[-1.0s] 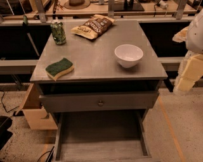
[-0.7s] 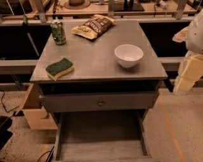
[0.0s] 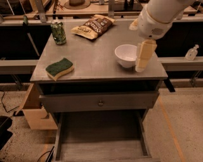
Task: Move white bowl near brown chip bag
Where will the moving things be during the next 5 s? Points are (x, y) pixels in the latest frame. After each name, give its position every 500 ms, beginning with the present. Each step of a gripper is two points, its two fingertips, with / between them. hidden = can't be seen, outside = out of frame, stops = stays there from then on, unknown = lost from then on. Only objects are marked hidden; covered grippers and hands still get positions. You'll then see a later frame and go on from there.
white bowl: (129, 56) (129, 56) (129, 56) (129, 56) (129, 56) (129, 56) (130, 58) (130, 58) (131, 57) (138, 44) (142, 25)
robot gripper with yellow fingers: (139, 70)/(130, 28) (131, 71)/(121, 32) (130, 74)/(119, 38) (134, 77)/(125, 42) (134, 79)/(127, 49) (132, 77)/(128, 57) (131, 69)/(130, 64) (131, 69)/(130, 63) (132, 68)/(131, 62) (140, 53)/(139, 47) (144, 35)/(143, 30)

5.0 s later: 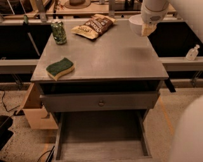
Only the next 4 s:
white bowl: (142, 25) (136, 18) (138, 14) (131, 15) (125, 19) (121, 24) (120, 29) (119, 27) (118, 27)
robot gripper with yellow fingers: (144, 35)/(143, 30) (138, 28)/(137, 23) (139, 23)/(139, 18) (133, 25)/(132, 20) (126, 28)/(126, 24) (122, 33)/(121, 28) (120, 38)/(119, 33) (119, 38)/(118, 27) (118, 39)/(117, 26)

